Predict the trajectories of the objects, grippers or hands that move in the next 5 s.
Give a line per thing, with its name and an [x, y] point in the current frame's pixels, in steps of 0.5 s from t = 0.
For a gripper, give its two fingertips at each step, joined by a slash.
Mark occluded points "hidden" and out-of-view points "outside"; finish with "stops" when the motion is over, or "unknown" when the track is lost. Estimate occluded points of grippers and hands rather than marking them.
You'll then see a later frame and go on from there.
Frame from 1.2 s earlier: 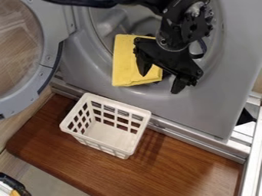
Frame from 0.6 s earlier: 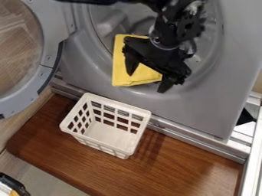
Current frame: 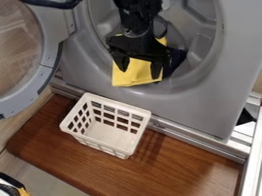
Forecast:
yellow cloth: [138, 60] [139, 60] [141, 61] [142, 61] [140, 60] [136, 59] [135, 67] [139, 87] [153, 112] [177, 143] [183, 163]
purple cloth: [158, 61] [158, 61] [158, 61] [158, 61] [155, 64] [147, 70] [136, 82] [119, 103] [109, 116] stops
black robot gripper: [124, 72]/[155, 79] [123, 68]/[151, 74] [129, 72]/[155, 75] [134, 70]/[151, 73] [136, 66]/[147, 69] [132, 61]/[142, 65] [130, 66]/[141, 70] [134, 86]/[145, 91] [149, 112]/[160, 117] [175, 145]/[185, 151] [179, 164]/[191, 173]

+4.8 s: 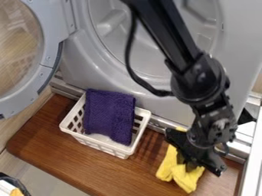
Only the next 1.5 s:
yellow cloth: [182, 162] [185, 165] [188, 167] [189, 169]
black robot gripper: [180, 165]/[189, 172] [176, 162]/[194, 174] [173, 159]/[199, 176] [174, 137]/[205, 157]

